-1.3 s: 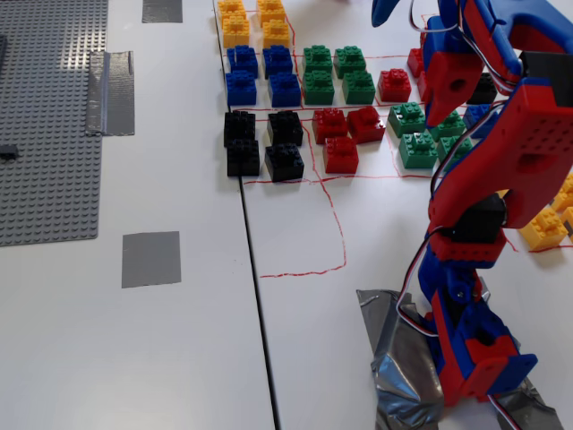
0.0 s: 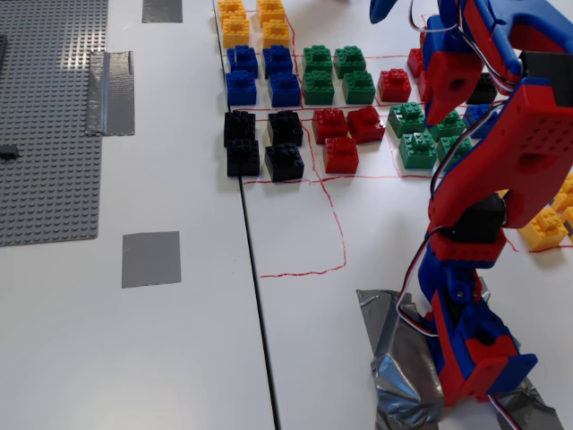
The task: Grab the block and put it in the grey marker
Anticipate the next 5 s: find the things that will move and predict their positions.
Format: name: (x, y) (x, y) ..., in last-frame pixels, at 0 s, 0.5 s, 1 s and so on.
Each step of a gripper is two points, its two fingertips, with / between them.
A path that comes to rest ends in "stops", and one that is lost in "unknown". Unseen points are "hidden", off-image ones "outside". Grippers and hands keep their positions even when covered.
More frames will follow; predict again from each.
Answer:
green block: (456, 152) (456, 152) (456, 152) (456, 152) (456, 152) (456, 152) (456, 152) (458, 155) (447, 150) (380, 114) (300, 98)
red and blue gripper: (426, 120)/(431, 125) (438, 123)/(443, 127) (448, 126)/(459, 133) (455, 130)/(479, 142) (455, 131)/(489, 146) (455, 132)/(492, 149) (454, 136)/(491, 154) (455, 141)/(486, 159) (442, 136)/(467, 154) (368, 99)/(402, 117) (281, 84)/(324, 100)

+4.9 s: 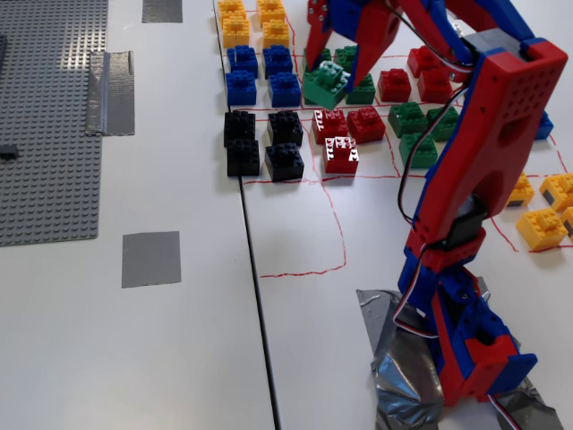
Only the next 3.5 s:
green block: (326, 84) (228, 151) (182, 217) (161, 247) (152, 255) stops
red and blue gripper: (309, 70)/(350, 88) (208, 138)/(253, 149) (161, 206)/(206, 213) (140, 236)/(185, 243) (119, 231)/(168, 241) (143, 198)/(171, 206) (235, 133)/(244, 137) (330, 94)/(336, 98)

